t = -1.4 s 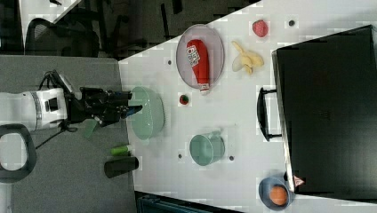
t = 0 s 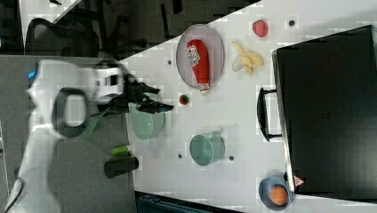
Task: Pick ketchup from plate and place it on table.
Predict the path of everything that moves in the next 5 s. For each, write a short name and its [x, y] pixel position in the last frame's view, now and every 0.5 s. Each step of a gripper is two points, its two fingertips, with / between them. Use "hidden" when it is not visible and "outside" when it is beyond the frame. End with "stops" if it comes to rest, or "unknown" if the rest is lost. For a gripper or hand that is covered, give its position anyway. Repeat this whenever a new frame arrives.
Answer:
red ketchup bottle: [199, 64] [199, 64] [199, 64] [199, 63] [199, 62] [196, 65] [183, 79] [169, 94] [173, 109] [214, 127] [228, 131]
black two-finger gripper: [159, 91]/[173, 108] [178, 80]/[190, 88] [195, 70]/[205, 70] [197, 68]/[206, 68] [198, 66]/[206, 66] [196, 68]/[204, 67] [182, 82]/[190, 82] [167, 97]/[176, 98] [170, 112]/[179, 114] [210, 129]/[217, 132] [223, 131]/[231, 134]

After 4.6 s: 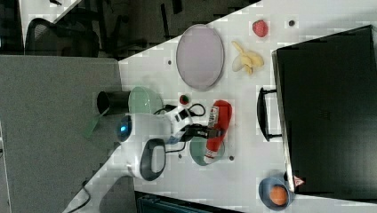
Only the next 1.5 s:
red ketchup bottle: [219, 129] [229, 131] stops
black two-finger gripper: [214, 131]/[222, 134] [224, 131]/[233, 134] [188, 121]/[206, 129] [113, 114]/[132, 133]

